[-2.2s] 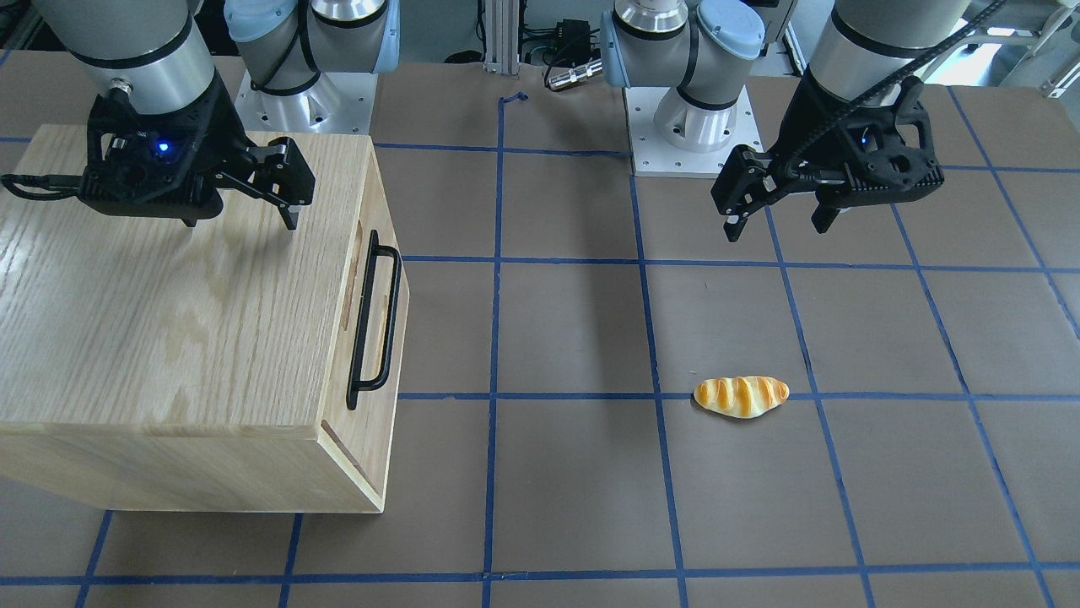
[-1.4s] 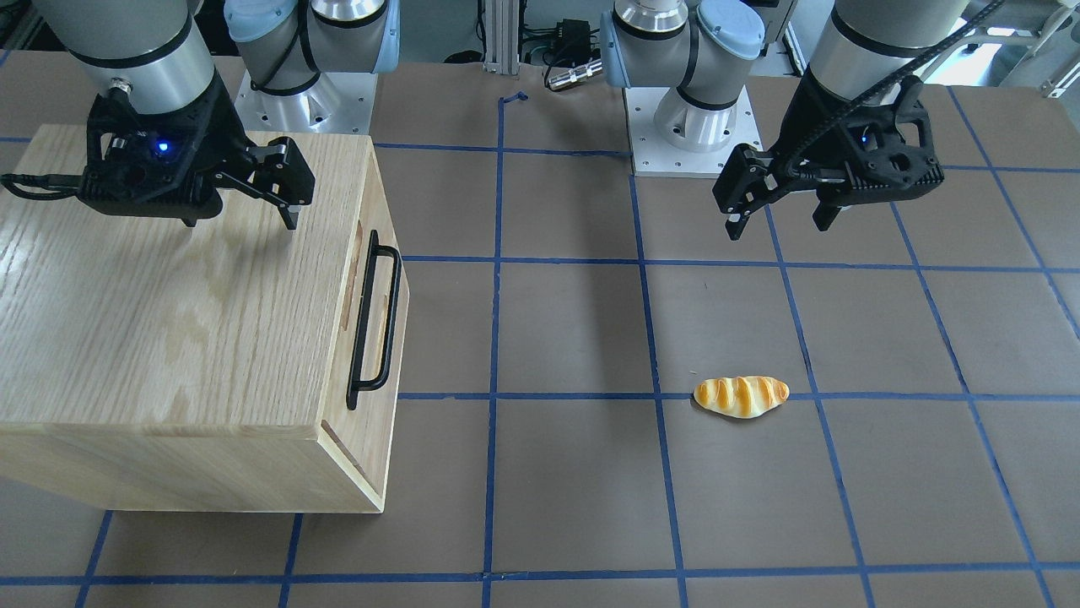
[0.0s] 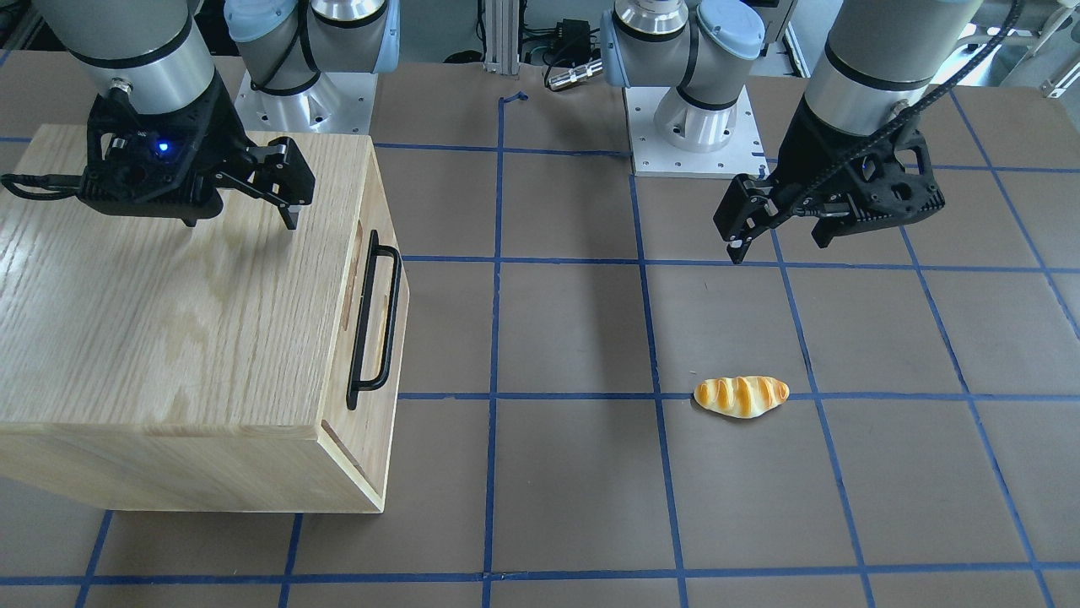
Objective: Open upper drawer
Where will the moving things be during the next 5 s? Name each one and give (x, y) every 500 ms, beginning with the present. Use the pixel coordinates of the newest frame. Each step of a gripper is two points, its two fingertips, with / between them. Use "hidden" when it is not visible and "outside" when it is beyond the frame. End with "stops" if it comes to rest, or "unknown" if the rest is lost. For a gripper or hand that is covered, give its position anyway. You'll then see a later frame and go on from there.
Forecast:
upper wooden drawer with black handle: (199, 302) (199, 302) (199, 302) (199, 302) (199, 302) (199, 302) (199, 302) (204, 302) (210, 302) (216, 302) (222, 302)
robot's left gripper: (813, 242)/(735, 256) (732, 268)/(657, 279) (620, 281)/(547, 295) (527, 289)/(453, 304) (478, 296)/(404, 310) (460, 294)/(386, 308) (452, 296)/(379, 309) (450, 297)/(377, 311) (460, 308)/(387, 322) (475, 313)/(401, 327) (486, 316)/(413, 331)

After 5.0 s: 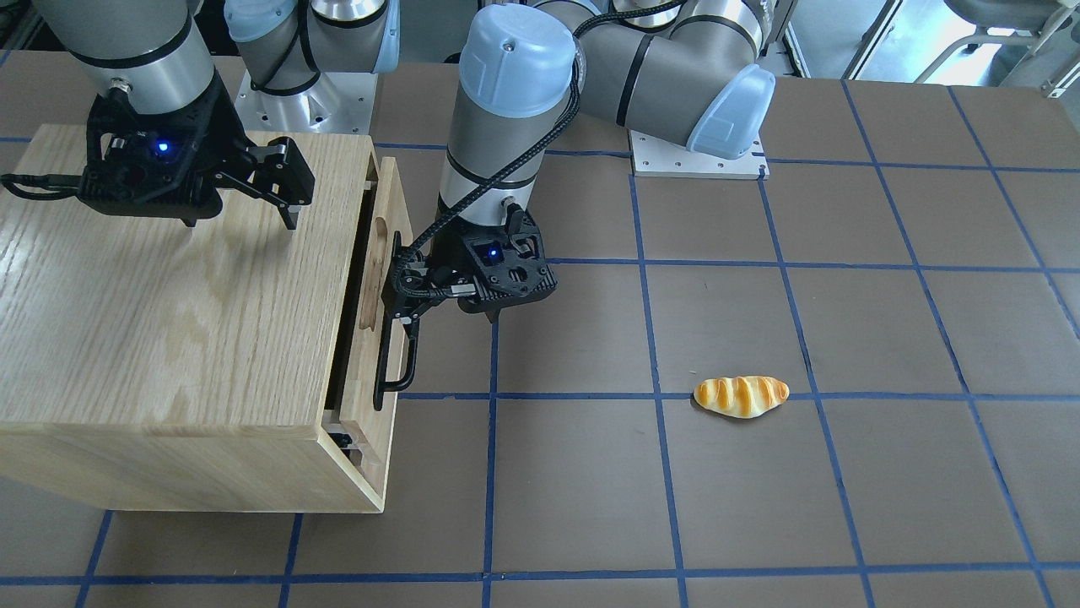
upper wooden drawer with black handle: (223, 302) (228, 302) (234, 302) (238, 302) stops

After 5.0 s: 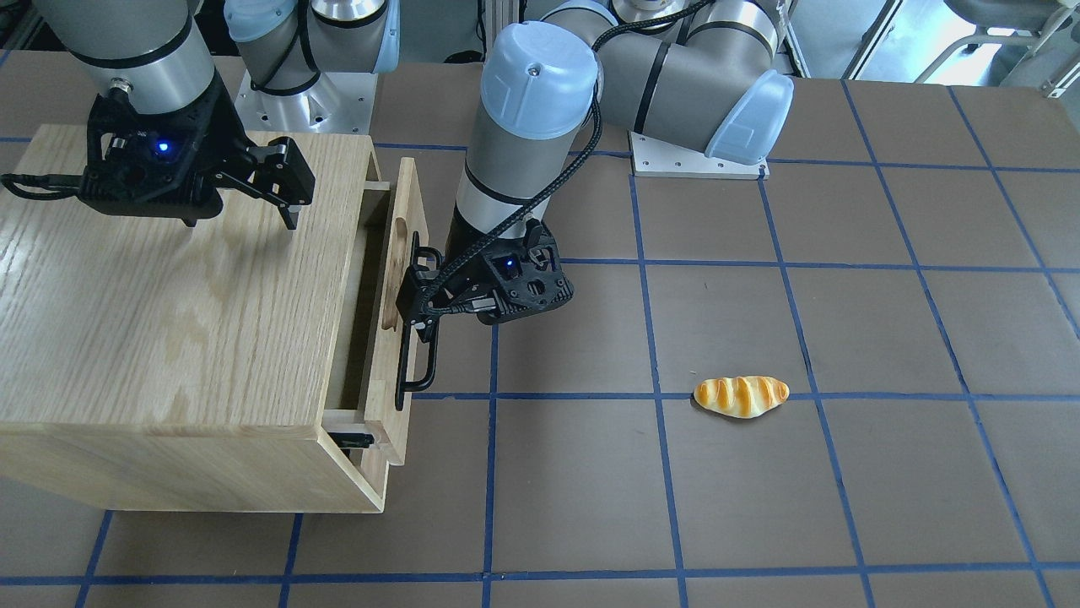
upper wooden drawer with black handle: (245, 302) (252, 303) (260, 304) (281, 304) (289, 304) (289, 304) (289, 304) (290, 304) (292, 304) (299, 305) (308, 306)
robot's left gripper: (499, 316)/(428, 334) (510, 320)/(440, 340) (519, 325)/(448, 345) (533, 332)/(462, 351) (559, 341)/(489, 362) (565, 332)/(494, 352) (547, 310)/(476, 331) (539, 312)/(470, 334) (539, 316)/(470, 337) (548, 322)/(478, 342) (557, 327)/(487, 348)

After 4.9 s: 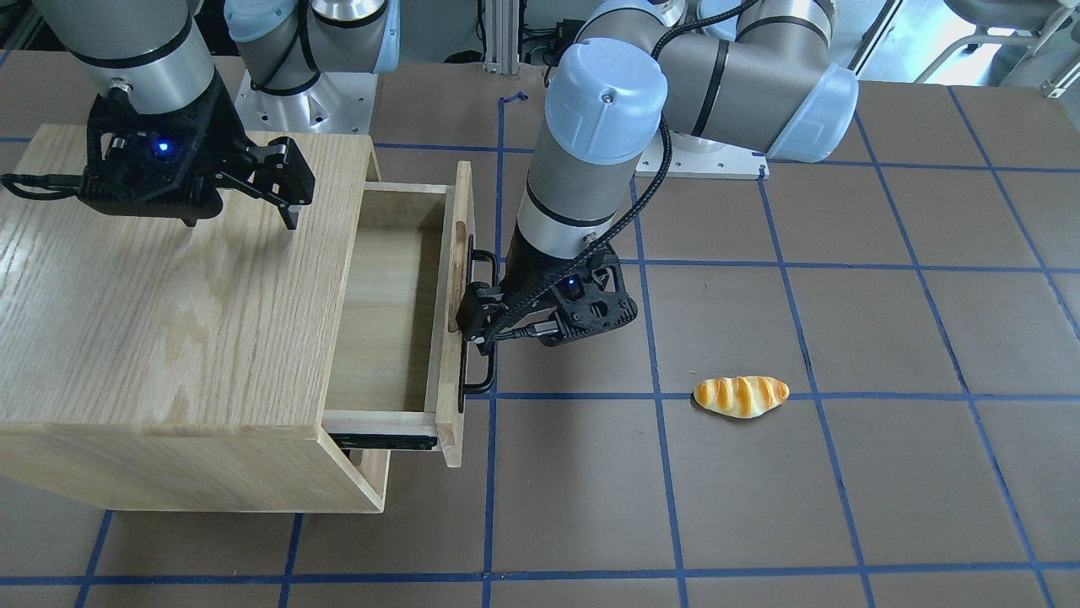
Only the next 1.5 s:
robot's left gripper: (555, 326)/(485, 346) (563, 329)/(493, 350) (596, 290)/(521, 309) (749, 294)/(668, 307)

